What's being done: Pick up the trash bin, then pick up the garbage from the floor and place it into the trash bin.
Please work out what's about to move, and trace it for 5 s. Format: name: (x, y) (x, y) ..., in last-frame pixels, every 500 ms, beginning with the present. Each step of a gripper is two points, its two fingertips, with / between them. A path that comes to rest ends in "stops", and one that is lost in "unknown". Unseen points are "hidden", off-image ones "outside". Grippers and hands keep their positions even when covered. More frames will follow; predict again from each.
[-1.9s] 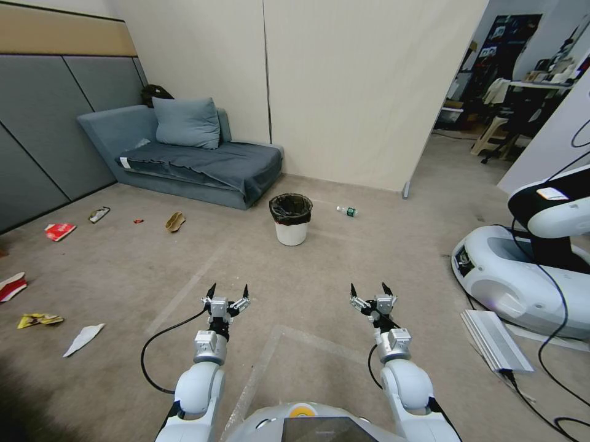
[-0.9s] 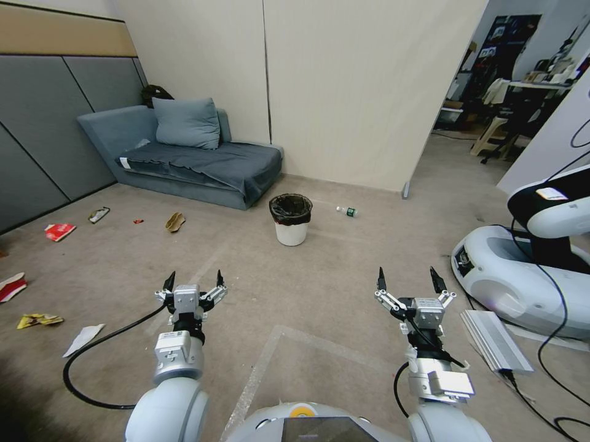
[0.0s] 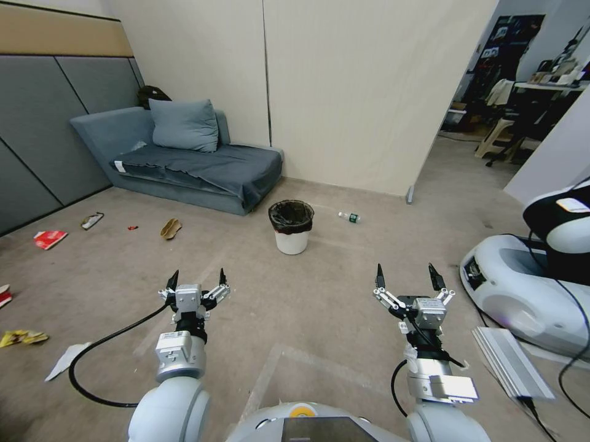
white trash bin with black liner: (291, 227) (292, 239) (293, 254) (292, 273) (293, 303) (296, 336) (295, 340) stops
plastic water bottle with green label: (350, 217) (355, 227) (360, 239) (364, 251) (373, 271) (383, 293) stops
robot's left gripper: (180, 273)/(222, 271) (180, 274)/(222, 271) (181, 275)/(223, 273) (182, 275)/(224, 273) (181, 276)/(223, 274) (181, 276)/(224, 274) (181, 276)/(224, 274) (181, 276)/(224, 274) (181, 276)/(224, 274) (182, 276)/(224, 274) (209, 287)/(247, 286)

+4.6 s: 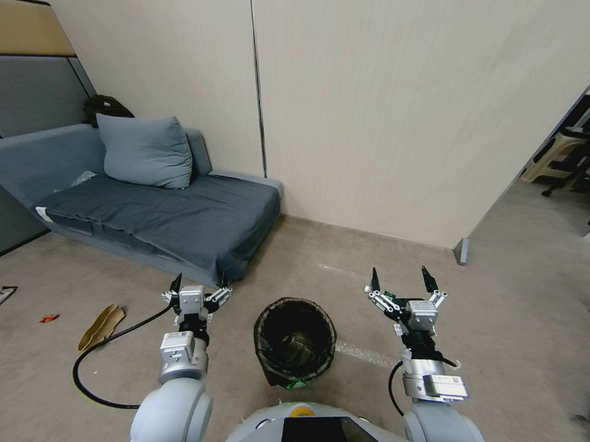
robot's left gripper: (182, 276)/(224, 274) (225, 295)/(261, 296) (259, 319)/(293, 323) (257, 325)/(291, 328) (250, 322)/(284, 325) (247, 324)/(279, 326) (245, 323)/(276, 325) (248, 328)/(277, 330) (253, 333)/(279, 335) (261, 335)/(272, 335) (265, 338)/(267, 338)

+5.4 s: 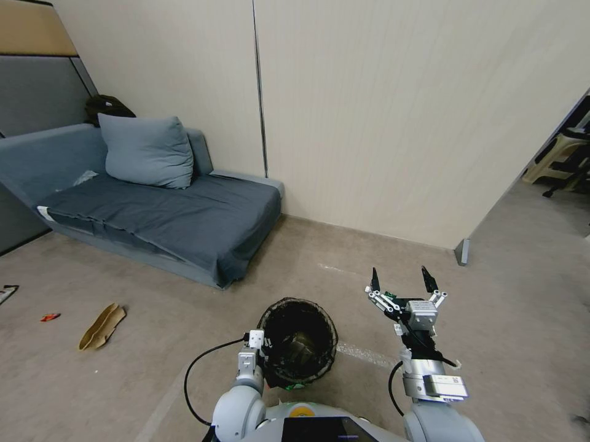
white trash bin with black liner: (297, 343) (289, 323) (283, 309) (281, 304) (281, 304) (280, 303) (281, 306) stops
robot's left gripper: (263, 333)/(266, 333) (252, 307)/(253, 307) (245, 291)/(245, 291) (243, 288)/(244, 288) (243, 288)/(243, 288) (242, 287)/(242, 287) (241, 289)/(242, 289) (244, 292)/(245, 292) stops
robot's right gripper: (420, 268)/(372, 270) (420, 268)/(372, 270) (420, 268)/(372, 270) (417, 268)/(368, 271) (416, 269)/(368, 271) (418, 270)/(371, 272) (429, 267)/(386, 266) (428, 263)/(388, 263) (420, 261)/(386, 265) (396, 271)/(372, 285) (388, 279)/(368, 295)

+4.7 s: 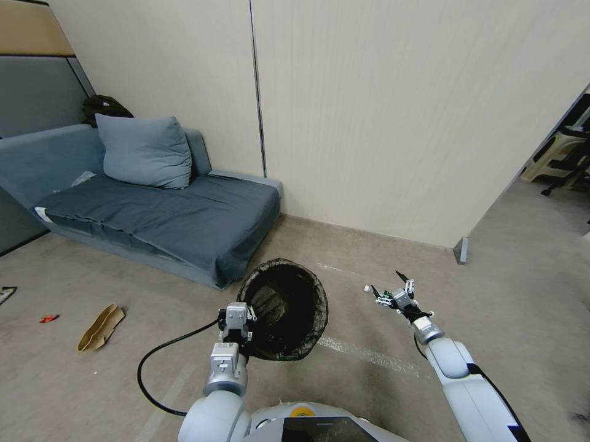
white trash bin with black liner: (282, 310) (281, 310) (280, 309) (279, 310) (278, 312) (277, 313) (277, 314) (276, 316) (275, 318) stops
robot's right gripper: (395, 272)/(371, 287) (384, 286)/(366, 304) (377, 308)/(364, 328) (392, 310)/(377, 326) (411, 304)/(392, 317) (409, 298)/(390, 311) (404, 297)/(387, 310) (397, 297)/(379, 308) (398, 290)/(380, 300) (389, 285)/(371, 294) (386, 290)/(368, 298)

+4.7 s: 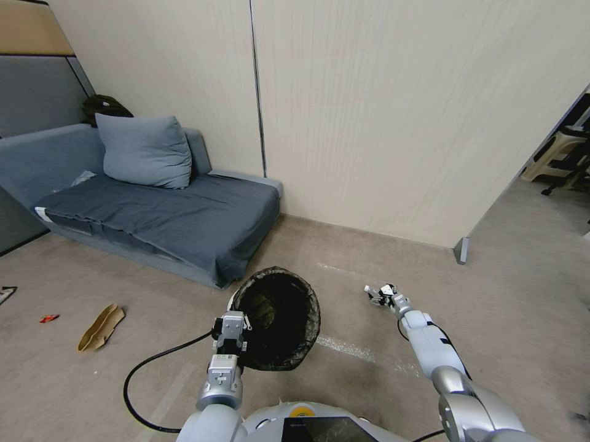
white trash bin with black liner: (274, 320) (273, 320) (273, 321) (273, 321) (273, 321) (273, 322) (276, 324) (282, 324) (286, 324) stops
plastic water bottle with green label: (383, 296) (382, 298) (379, 297) (374, 296) (372, 295) (371, 285) (361, 262) (327, 277) (303, 301) (297, 311) (292, 315)
robot's left gripper: (239, 300)/(240, 300) (239, 300)/(239, 300) (238, 302)/(238, 302) (238, 301)/(239, 301) (239, 301)/(239, 301) (240, 302)/(240, 302) (241, 304)/(242, 304) (249, 304)/(250, 304) stops
robot's right gripper: (386, 285)/(368, 294) (389, 291)/(371, 298) (394, 296)/(375, 300) (379, 302)/(368, 304) (376, 302)/(370, 304) (374, 292)/(367, 294) (364, 260)/(356, 263) (325, 274)/(317, 282) (301, 310)/(294, 320) (299, 312)/(292, 321) (302, 307)/(288, 324)

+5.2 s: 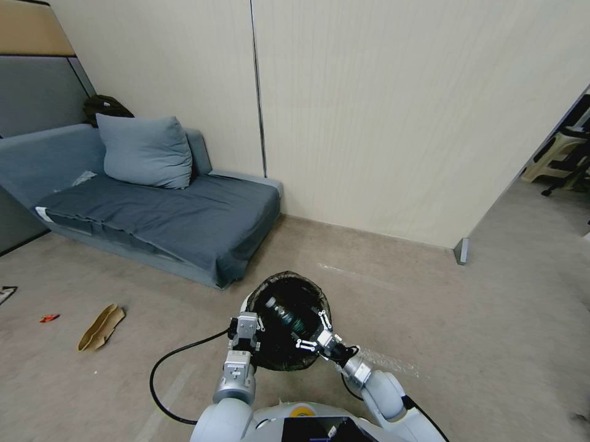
plastic water bottle with green label: (288, 318) (281, 320) (277, 320) (275, 317) (274, 314) stops
robot's right gripper: (304, 305)/(285, 328) (310, 301)/(288, 327) (347, 263)/(314, 282) (391, 269)/(351, 274) (397, 283)/(356, 286) (400, 280)/(360, 281) (398, 277)/(359, 278) (395, 275)/(356, 277) stops

